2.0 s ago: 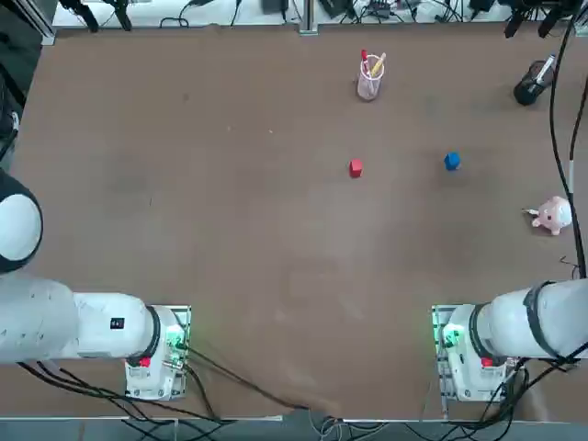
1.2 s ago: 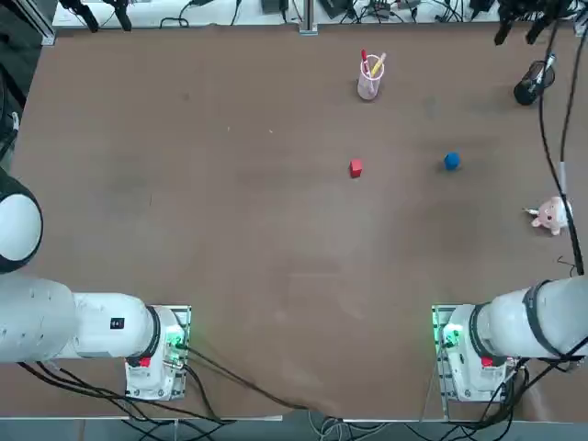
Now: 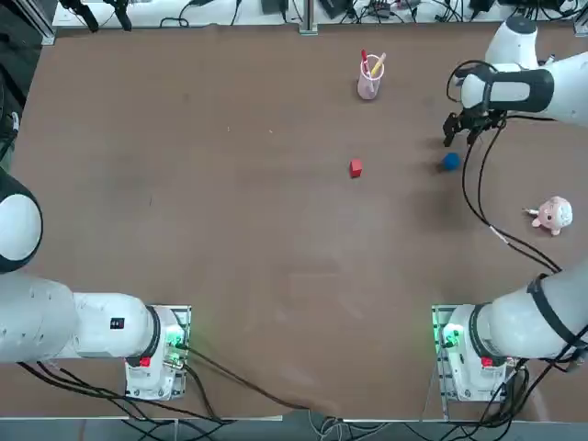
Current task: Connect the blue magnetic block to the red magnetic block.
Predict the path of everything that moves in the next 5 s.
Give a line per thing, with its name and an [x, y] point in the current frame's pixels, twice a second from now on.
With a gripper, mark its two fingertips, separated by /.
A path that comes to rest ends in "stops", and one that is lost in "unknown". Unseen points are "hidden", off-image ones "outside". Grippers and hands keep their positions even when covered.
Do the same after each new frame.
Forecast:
blue magnetic block: [452, 161] [452, 161] [452, 161] [450, 155] [447, 148] [444, 145] stops
right gripper: [447, 145]/[469, 143] [445, 153]/[465, 151] [443, 161]/[461, 158] [441, 158]/[458, 154] [439, 151]/[455, 146] [437, 147]/[453, 142] [433, 146]/[454, 142] [432, 141]/[454, 137] [412, 128]/[434, 123] [387, 133]/[410, 128] [368, 146]/[391, 142]

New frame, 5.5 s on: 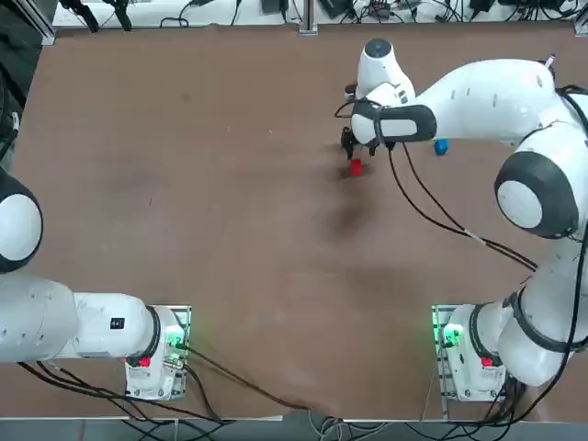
red magnetic block: [356, 168] [356, 168] [356, 168] [356, 168] [356, 164] [366, 144] [397, 123] [418, 124] [427, 136] [431, 144] [434, 148]
right gripper: [349, 159]/[372, 155] [347, 162]/[369, 159] [342, 164]/[365, 163] [343, 170]/[365, 169] [348, 165]/[363, 165] [360, 144]/[373, 149] [393, 120]/[402, 131] [417, 120]/[421, 134] [425, 131]/[429, 147] [429, 138]/[432, 155] [432, 141]/[435, 158]

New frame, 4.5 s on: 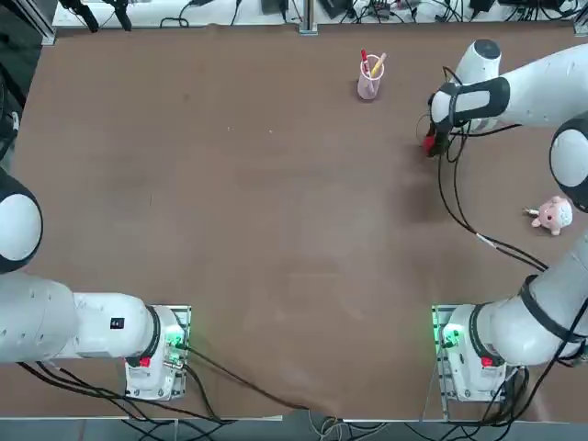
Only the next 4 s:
right gripper: [429, 138]/[432, 155] [432, 141]/[435, 158] [433, 141]/[436, 160] [432, 135]/[439, 158] [435, 119]/[445, 144] [446, 82]/[465, 104] [471, 47]/[500, 62] [495, 33]/[526, 38] [502, 28]/[535, 28]

